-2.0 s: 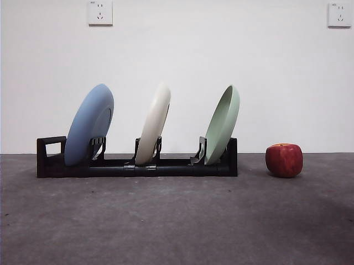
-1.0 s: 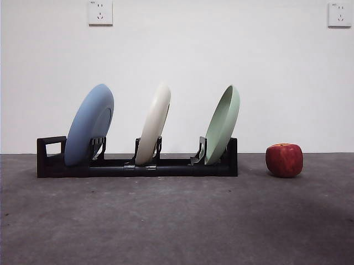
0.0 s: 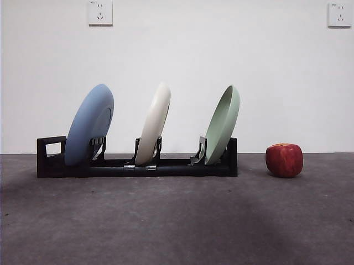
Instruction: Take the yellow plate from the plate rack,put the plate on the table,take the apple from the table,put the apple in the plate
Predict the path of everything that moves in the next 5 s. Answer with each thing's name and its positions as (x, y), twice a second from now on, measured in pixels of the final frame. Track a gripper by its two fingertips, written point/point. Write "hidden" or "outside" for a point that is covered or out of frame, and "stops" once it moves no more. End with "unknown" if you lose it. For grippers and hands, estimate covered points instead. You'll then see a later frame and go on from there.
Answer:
pale yellow plate: (153, 124) (153, 124) (153, 124) (153, 124) (153, 124) (153, 124) (153, 123) (161, 79) (176, 45) (220, 44) (241, 137)
left gripper: outside (65, 26)/(67, 23) (124, 53)/(126, 50) (149, 71)/(168, 51) (152, 94)/(176, 74) (162, 102)/(174, 97) (161, 101)/(167, 101) (165, 49)/(170, 49) (171, 1)/(176, 2) outside (270, 193)/(275, 181)

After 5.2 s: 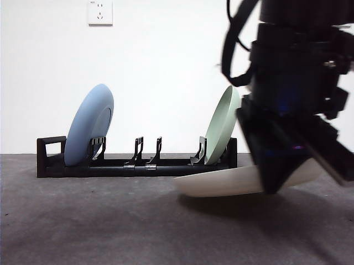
pale yellow plate: (251, 179) (262, 179) (255, 192) (254, 197) stops
red apple: hidden hidden (284, 160) (284, 160) (284, 160) (284, 160) (293, 161) (266, 137) (229, 117) (242, 175) (244, 179)
left gripper: (270, 193)/(275, 181) (278, 198)/(284, 183) (260, 213)/(255, 182) outside outside outside outside outside outside outside outside
right gripper: outside outside outside (330, 71)/(353, 83) (302, 98)/(335, 110) (264, 145)/(308, 156) (273, 160)/(313, 167) (244, 139)/(287, 144) (203, 119)/(253, 122) (215, 182)/(268, 177) (216, 186)/(271, 181)

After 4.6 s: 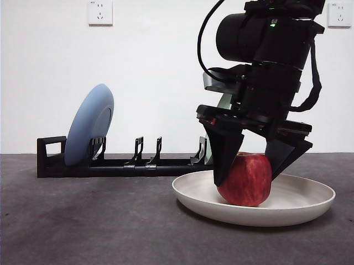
right gripper: (217, 186)/(270, 181) (216, 185)/(271, 181) (223, 137)/(282, 144) (262, 54)/(327, 78) (336, 15)/(351, 38) (342, 9)/(353, 31) (340, 8)/(353, 30) (342, 9)/(353, 31) outside outside outside

